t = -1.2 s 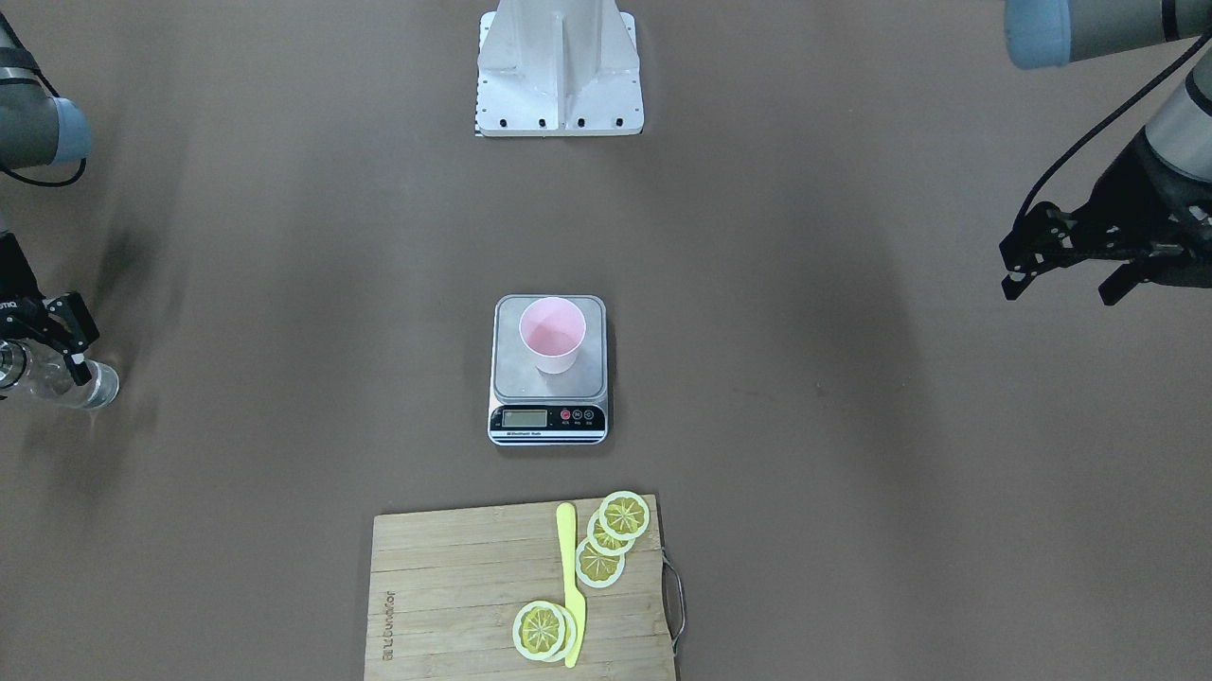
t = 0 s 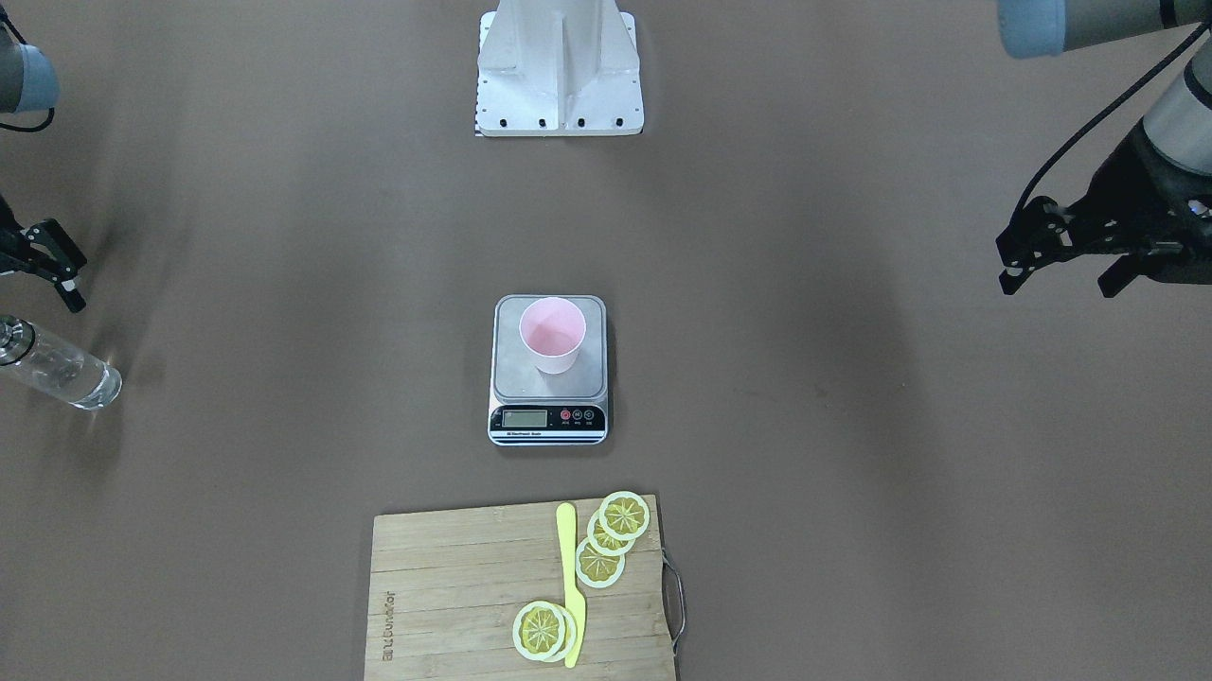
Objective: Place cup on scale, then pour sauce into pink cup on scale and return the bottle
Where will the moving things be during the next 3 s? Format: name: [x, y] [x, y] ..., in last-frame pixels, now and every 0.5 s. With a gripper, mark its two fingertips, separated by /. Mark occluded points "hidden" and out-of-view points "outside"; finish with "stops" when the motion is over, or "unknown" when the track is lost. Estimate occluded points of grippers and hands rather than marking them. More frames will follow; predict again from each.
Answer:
robot's left gripper: [1100, 290]/[1007, 287] [1100, 292]/[1009, 289] [1187, 321]/[1090, 314] outside outside outside outside
robot's right gripper: [78, 313]/[2, 332] [13, 283]/outside outside outside outside outside outside

